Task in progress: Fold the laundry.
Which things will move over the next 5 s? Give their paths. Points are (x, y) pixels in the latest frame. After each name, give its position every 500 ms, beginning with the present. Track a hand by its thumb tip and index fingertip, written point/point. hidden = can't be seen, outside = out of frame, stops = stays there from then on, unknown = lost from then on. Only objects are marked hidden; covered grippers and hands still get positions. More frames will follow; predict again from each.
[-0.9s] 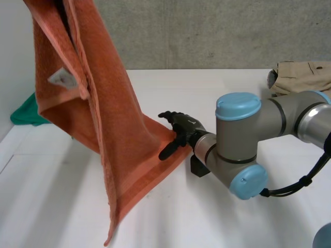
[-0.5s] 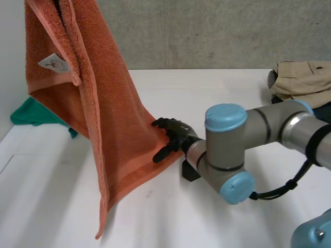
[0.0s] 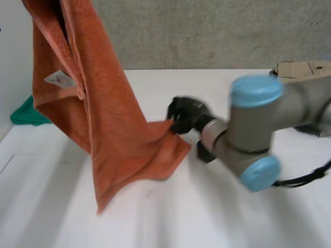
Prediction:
orange towel: (98, 104) (155, 132) (156, 135) (156, 132) (153, 106) (150, 80) (143, 85) (150, 110) (161, 135) (165, 114) (154, 47)
left robot hand: outside (96, 103)/(101, 92) (101, 107)/(106, 97) (102, 104)/(107, 95) (89, 76)/(95, 65) (77, 48)/(83, 35) (77, 105)/(83, 92) (71, 127)/(76, 110) (59, 158)/(70, 144) (44, 110)/(56, 100) (37, 25)/(41, 14)
right robot hand: (173, 129)/(170, 119) (205, 88)/(200, 79) (217, 131)/(206, 113) (228, 154)/(213, 129) (233, 95)/(221, 75) (238, 35)/(230, 21) (232, 84)/(226, 71) (238, 114)/(231, 101) (261, 149)/(247, 139) (278, 110)/(265, 98) (276, 24)/(272, 9)

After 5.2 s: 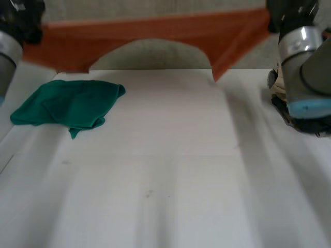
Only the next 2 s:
orange towel: (147, 37) (153, 109) (155, 118) (164, 149) (159, 128)
left robot hand: (38, 40)/(41, 27) (54, 133)/(60, 120) (46, 143)/(55, 131) (39, 178)/(56, 167) (60, 108)/(67, 98)
right robot hand: (272, 29)/(269, 13) (251, 127)/(245, 114) (260, 136)/(251, 123) (285, 160)/(266, 145) (258, 108)/(253, 98)

